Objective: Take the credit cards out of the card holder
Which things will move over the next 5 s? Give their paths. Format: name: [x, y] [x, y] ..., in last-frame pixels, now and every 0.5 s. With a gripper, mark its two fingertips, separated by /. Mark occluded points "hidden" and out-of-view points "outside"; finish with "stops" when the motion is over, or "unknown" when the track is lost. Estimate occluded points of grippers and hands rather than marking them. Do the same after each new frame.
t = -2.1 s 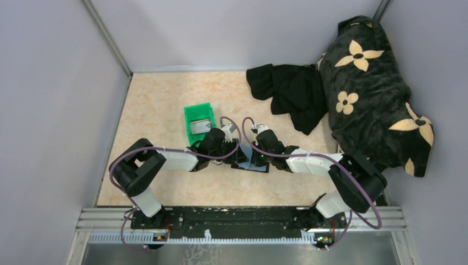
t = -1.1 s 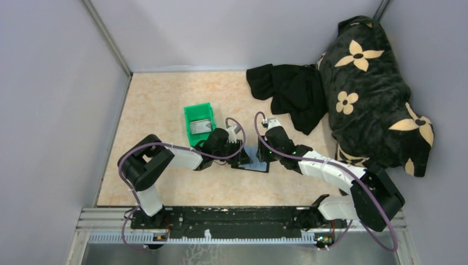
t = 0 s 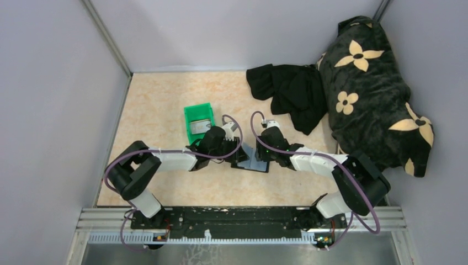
robot's left gripper: [246, 157]/[249, 158] [243, 162]/[246, 162] [244, 162]/[247, 162] [245, 162]/[250, 162] [245, 161]/[253, 162] [246, 161]/[253, 162] [246, 161]/[253, 162] [246, 161]/[253, 162] [242, 159]/[250, 161] [237, 154]/[245, 156] [237, 154]/[245, 156]
robot's right gripper: [256, 155]/[263, 154] [253, 155]/[254, 155] [254, 155]/[254, 155] [262, 159]/[262, 159] [265, 159]/[265, 159] [263, 159]/[266, 159] [259, 159]/[263, 159] [256, 160]/[258, 159] [255, 156]/[256, 156] [245, 151]/[247, 151] [242, 154]/[246, 153]

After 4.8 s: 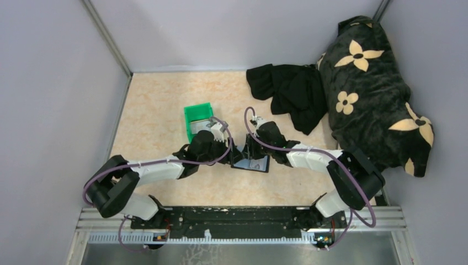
robot's left gripper: [236, 154]/[245, 156] [248, 153]/[255, 155] [250, 164]/[255, 165] [252, 165]/[255, 166] [253, 164]/[256, 164] [250, 160]/[253, 160] [249, 157]/[254, 158] [252, 155]/[256, 155] [252, 155]/[252, 155] [245, 156]/[245, 156] [243, 158]/[244, 158]
robot's right gripper: [241, 155]/[245, 154] [254, 141]/[254, 141] [266, 160]/[266, 160] [263, 159]/[263, 159] [260, 157]/[260, 157] [262, 158]/[262, 158] [268, 155]/[268, 155] [267, 155]/[267, 155] [265, 154]/[265, 154] stops

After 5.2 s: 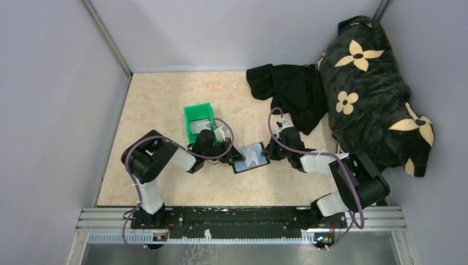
silver credit card: [249, 157] [249, 157] [238, 155] [233, 149] [239, 151] [242, 146] [244, 143] [245, 142] [245, 140] [245, 135] [245, 134]
robot's left gripper: [244, 158]/[245, 158] [243, 157]/[243, 157] [232, 155]/[232, 155] [229, 149]/[229, 149] [234, 148]/[234, 148] [237, 145]/[237, 145] [238, 142]/[238, 142] stops
robot's right gripper: [262, 153]/[262, 153] [262, 153]/[262, 153] [260, 152]/[260, 152] [262, 153]/[262, 153] [248, 148]/[256, 146] [247, 147]/[253, 144] [247, 147]/[252, 144] [246, 145]/[247, 143] [247, 142]/[247, 142] [246, 135]/[246, 135] [246, 134]/[246, 134]

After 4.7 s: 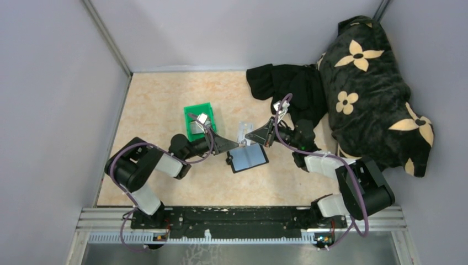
robot's left gripper: [238, 144]/[238, 144] [239, 141]/[239, 141] [239, 139]/[239, 139] [240, 138]/[240, 138] [242, 141]/[242, 141] [243, 143]/[243, 143] [243, 146]/[243, 146] [243, 143]/[243, 143] [247, 133]/[247, 133] [243, 133]/[243, 133] [239, 130]/[239, 130]
robot's right gripper: [246, 134]/[246, 134] [246, 134]/[246, 134] [248, 139]/[248, 139] [248, 139]/[248, 139] [247, 136]/[247, 136] [246, 136]/[248, 135] [247, 130]/[247, 130] [248, 124]/[248, 124] [249, 122]/[249, 122] [248, 123]/[248, 123] [249, 126]/[249, 126]

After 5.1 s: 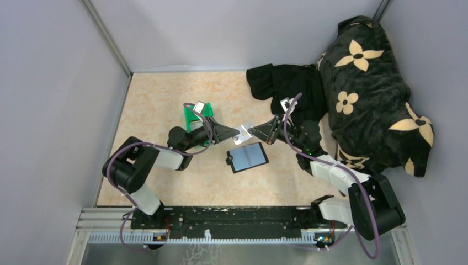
silver credit card: [244, 133] [231, 111] [203, 106] [200, 122] [201, 122] [201, 124] stops
robot's left gripper: [238, 130]/[238, 130] [225, 109]/[225, 109] [200, 101]/[200, 101] [196, 119]/[196, 119] [199, 117]/[199, 117] [201, 119]/[201, 119] [194, 120]/[199, 119] [184, 103]/[190, 102] [194, 120]/[205, 120] [194, 130]/[207, 130] [194, 132]/[207, 132]
robot's right gripper: [249, 128]/[249, 128] [259, 123]/[264, 122] [257, 129]/[263, 129] [256, 133]/[261, 133] [254, 132]/[260, 131] [255, 133]/[260, 132] [255, 133]/[260, 132] [254, 133]/[260, 133] [256, 135]/[263, 135] [233, 165]/[238, 161] [233, 158]/[233, 158]

